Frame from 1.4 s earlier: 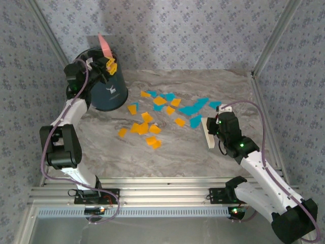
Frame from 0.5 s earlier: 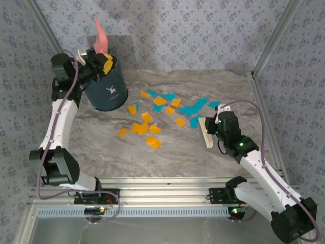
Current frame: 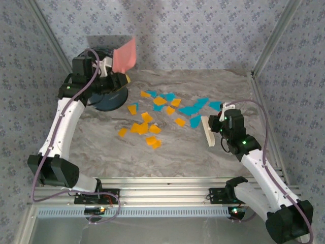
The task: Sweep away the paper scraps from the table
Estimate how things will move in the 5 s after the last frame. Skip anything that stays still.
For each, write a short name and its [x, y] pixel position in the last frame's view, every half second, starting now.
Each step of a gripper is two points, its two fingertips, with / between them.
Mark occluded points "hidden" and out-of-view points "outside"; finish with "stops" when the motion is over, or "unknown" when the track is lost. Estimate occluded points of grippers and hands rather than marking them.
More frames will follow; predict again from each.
pink dustpan: [122, 59] [140, 84] [158, 108] [172, 129] [171, 133] stops
beige hand brush: [209, 131] [213, 126] [216, 122] [218, 118] [213, 118] [207, 119] [198, 122] [196, 121] [200, 119] [199, 121] [193, 125]
blue paper scrap: [196, 121] [196, 121] [196, 121] [196, 121] [196, 121] [193, 123] [190, 126] [189, 127] [189, 126] [186, 128] [181, 131]
robot's left gripper: [127, 82]/[129, 80] [145, 105]/[148, 106] [154, 130]/[156, 133] [153, 138]/[155, 141] [152, 140]/[154, 143] stops
robot's right gripper: [212, 117]/[216, 117] [222, 113]/[226, 114] [223, 108]/[227, 108] [216, 105]/[220, 105] [208, 105]/[212, 104] [201, 107]/[205, 106] [193, 111]/[196, 109] [189, 112]/[193, 110] [200, 109]/[205, 107] [197, 111]/[201, 110] [189, 113]/[193, 112]

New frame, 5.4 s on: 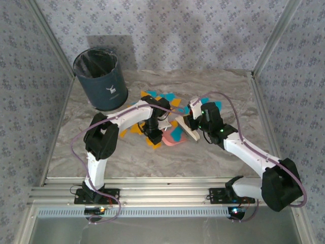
pink dustpan: [172, 136] [170, 134] [168, 132] [167, 131] [167, 131] [168, 132] [170, 134] stops
beige hand brush: [189, 128] [191, 123] [192, 120] [187, 120] [183, 120] [192, 119] [212, 115] [230, 112] [231, 103] [216, 104] [205, 112]
blue paper scrap: [177, 134] [174, 133] [172, 132] [171, 131] [170, 130] [171, 131] [173, 133] stops
blue paper scrap: [215, 105] [215, 105] [215, 105] [215, 105] [215, 105] [215, 105] [215, 105] [215, 105] [215, 105] [209, 107] [200, 116]
blue paper scrap: [203, 101] hidden hidden hidden [203, 101] [203, 101] [203, 101] [203, 101] [203, 101] [202, 101] [194, 103]
blue paper scrap: hidden hidden hidden hidden hidden hidden hidden [198, 106] [198, 106] [198, 106] [192, 111]
blue paper scrap: [188, 110] hidden hidden hidden hidden hidden hidden [182, 118] stops
orange paper scrap: [175, 123] [174, 120] [173, 117] [171, 118] [169, 119] [169, 120] [170, 122] stops
robot's right gripper: [185, 116]/[188, 114] [186, 115]/[190, 113] [187, 105]/[190, 104] [179, 99]/[183, 98] [174, 106]/[177, 104] [176, 112]/[179, 110] [196, 108]/[200, 106] [233, 98]/[237, 99] [233, 93]/[237, 94] [210, 92]/[214, 91] [200, 102]/[203, 100]

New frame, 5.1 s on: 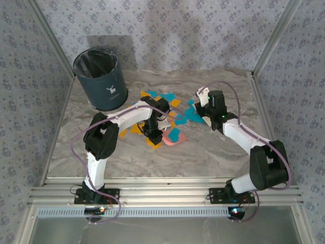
beige hand brush: [203, 114] [199, 121] [194, 127] [198, 126] [209, 120] [196, 120] [187, 127] [195, 123] [209, 113] [207, 105] [197, 106]
blue paper scrap: [198, 118] [189, 123] [180, 130] [177, 132] [179, 132] [180, 133] [178, 135] stops
blue paper scrap: [190, 112] [186, 115] [177, 125] [176, 126] [177, 127] [178, 129] [175, 132] stops
blue paper scrap: [181, 119] [180, 119] [172, 129] [170, 132] stops
orange paper scrap: [172, 123] [172, 123] [168, 127] [168, 128] [169, 129] [170, 130] hidden hidden hidden hidden hidden
robot's right gripper: [198, 103]/[201, 101] [193, 110]/[197, 108] [188, 117]/[191, 115] [196, 113]/[200, 112] [205, 107]/[209, 106] [193, 107]/[197, 106] [185, 112]/[189, 111] [193, 110]/[197, 109] [210, 101]/[214, 101] [204, 91]/[208, 91] [192, 93]/[196, 92]

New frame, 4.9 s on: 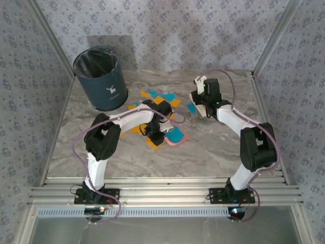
pink dustpan: [174, 135] [172, 134] [172, 134] [172, 134] [172, 133] [172, 131] [172, 120] [165, 108] [157, 91] [145, 72] [128, 61]
beige hand brush: [199, 104] [193, 111] [185, 119] [183, 123] [186, 124] [199, 120] [212, 119] [213, 120] [212, 122] [210, 125] [209, 127]
blue paper scrap: [175, 136] [174, 134] [174, 134] [174, 134] [174, 134] [174, 131] [173, 122] [166, 110] [158, 94] [145, 75] [129, 63]
blue paper scrap: [177, 134] [176, 133] [176, 133] [176, 133] [176, 132] [176, 130] [176, 120] [169, 108] [162, 92] [149, 72] [132, 60]
blue paper scrap: [191, 107] [188, 114] [180, 123] [176, 126] [174, 128] [176, 126] [177, 116] [170, 103] [162, 87] [149, 66] [132, 55]
blue paper scrap: [174, 131] [173, 130] [173, 130] [173, 130] [172, 130] [172, 128] [172, 118] [166, 106] [158, 90] [145, 70] [129, 59]
blue paper scrap: [171, 134] [169, 133] [169, 133] [169, 133] [169, 132] [169, 130] [169, 122] [162, 110] [154, 93] [140, 75] [125, 65]
robot's left gripper: [154, 142]/[157, 144] [154, 141]/[156, 144] [154, 141]/[156, 144] [154, 141]/[156, 144] [154, 140]/[157, 143] [154, 139]/[157, 142] [154, 130]/[157, 133] [148, 121]/[151, 124] [143, 111]/[146, 112] [135, 95]/[139, 95] [123, 83]/[127, 83]
robot's right gripper: [194, 92]/[198, 91] [188, 99]/[191, 97] [180, 107]/[184, 105] [179, 110]/[182, 108] [183, 112]/[186, 110] [201, 105]/[205, 105] [216, 106]/[220, 106] [216, 107]/[220, 107] [215, 109]/[219, 109] [213, 112]/[217, 112] [212, 114]/[216, 114]

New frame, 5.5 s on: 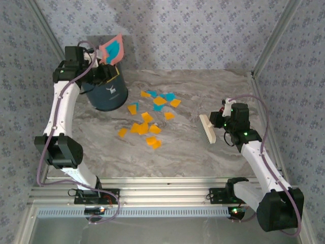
pink dustpan: [111, 52] [107, 52] [105, 52] [105, 52] [104, 51] [103, 50] [101, 49] [100, 48] [103, 48] [114, 57] [129, 77]
beige hand brush: [208, 128] [208, 129] [207, 129] [207, 129] [206, 130] [206, 130] [206, 130] [205, 130] [204, 131] [200, 130] [187, 129]
blue paper scrap: [112, 53] [105, 54] [102, 55] [101, 55] [100, 55] hidden hidden hidden hidden hidden hidden
blue paper scrap: [114, 50] [107, 51] [103, 52] [102, 52] [100, 52] hidden hidden hidden hidden hidden hidden
blue paper scrap: [114, 46] [107, 47] [103, 49] [102, 50] [100, 50] hidden hidden hidden hidden hidden hidden
blue paper scrap: [111, 50] [105, 51] [101, 53] [101, 53] [100, 53] hidden hidden hidden hidden hidden hidden
blue paper scrap: [109, 56] [103, 56] [100, 57] hidden hidden hidden hidden hidden hidden hidden hidden
robot's left gripper: [115, 76]/[118, 73] [112, 74]/[113, 71] [112, 74]/[113, 70] [113, 71]/[113, 67] [113, 68]/[112, 64] [112, 67]/[111, 63] [111, 65]/[109, 61] [111, 63]/[109, 59] [111, 65]/[110, 61] [118, 81]/[121, 79] [125, 102]/[128, 102]
robot's right gripper: [212, 114]/[216, 114] [211, 114]/[215, 115] [211, 114]/[215, 115] [210, 115]/[214, 115] [210, 115]/[214, 115] [210, 115]/[214, 115] [209, 115]/[213, 116] [209, 116]/[213, 116] [208, 116]/[212, 116] [204, 115]/[208, 115] [192, 113]/[195, 113]

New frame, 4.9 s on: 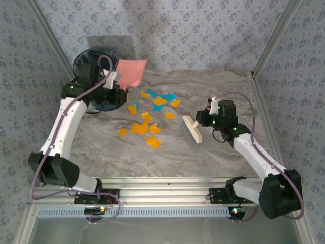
pink dustpan: [129, 75] [128, 84] [129, 87] [131, 88] [137, 93] [147, 102] [156, 117] [164, 133] [169, 139] [173, 143] [175, 146]
beige hand brush: [192, 129] [167, 127] [155, 126] [161, 126] [177, 125] [196, 125] [205, 123] [215, 122] [213, 124] [208, 126] [205, 128]
orange paper scrap: [169, 115] [169, 115] hidden [169, 115] [172, 114] [178, 111] stops
orange paper scrap: [147, 117] [147, 117] [147, 117] [152, 116] [161, 114] [169, 113] [169, 113] [169, 113] hidden hidden hidden
orange paper scrap: [136, 128] [136, 128] [136, 128] [143, 126] [159, 124] [178, 121] [181, 121] [184, 121] stops
orange paper scrap: [143, 129] [143, 129] [143, 129] [150, 127] [166, 125] [185, 123] [188, 123] [191, 123] stops
orange paper scrap: [155, 129] hidden hidden hidden hidden hidden hidden [200, 130] [198, 130] stops
orange paper scrap: [151, 140] [151, 140] hidden [162, 139] [172, 139] [189, 137] [192, 137] stops
orange paper scrap: [156, 144] [156, 144] [156, 144] [163, 144] [177, 143] [193, 143] [196, 143] stops
robot's left gripper: [124, 98]/[128, 98] [121, 108]/[125, 108] [122, 109]/[126, 110] [122, 109]/[126, 110] [126, 112]/[130, 113] [134, 121]/[137, 122] [140, 133]/[144, 136] [146, 143]/[149, 146] [151, 150]/[154, 153] [154, 149]/[156, 153] [155, 150]/[157, 154]
robot's right gripper: [196, 114]/[200, 114] [172, 112]/[175, 112] [157, 110]/[159, 111] [166, 111]/[169, 112] [187, 110]/[191, 111] [201, 110]/[204, 111] [202, 107]/[206, 108] [214, 106]/[218, 107] [219, 112]/[224, 113] [210, 114]/[214, 113] [200, 115]/[204, 114]

